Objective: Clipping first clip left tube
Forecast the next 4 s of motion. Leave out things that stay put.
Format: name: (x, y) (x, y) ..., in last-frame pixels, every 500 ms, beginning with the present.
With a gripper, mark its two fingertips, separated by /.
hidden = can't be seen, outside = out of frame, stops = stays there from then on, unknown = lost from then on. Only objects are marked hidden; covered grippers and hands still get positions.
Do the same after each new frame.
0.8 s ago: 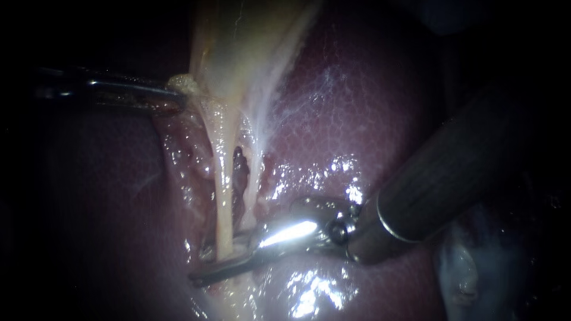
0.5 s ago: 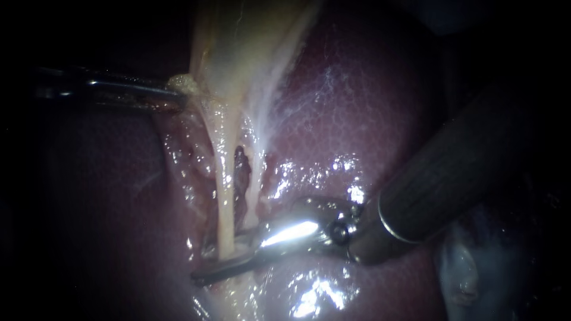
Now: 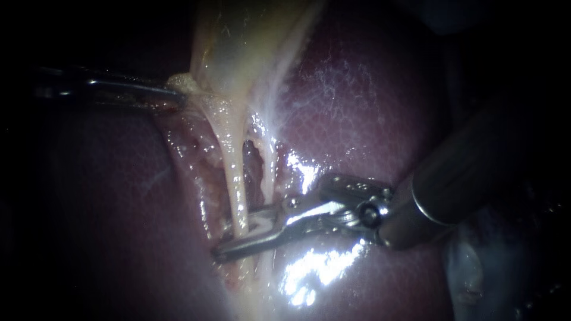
white surgical clip: (250, 228) (263, 227) (263, 232) (258, 239) (252, 253) (248, 260) (247, 250) (245, 250) (240, 260)
right gripper: (214, 256)/(224, 228) (230, 257)/(232, 228) (235, 263)/(231, 234) (234, 269)/(225, 240) (231, 284)/(220, 252) (228, 291)/(215, 258) (223, 278)/(214, 249) (218, 275)/(211, 250) (210, 279)/(205, 261)

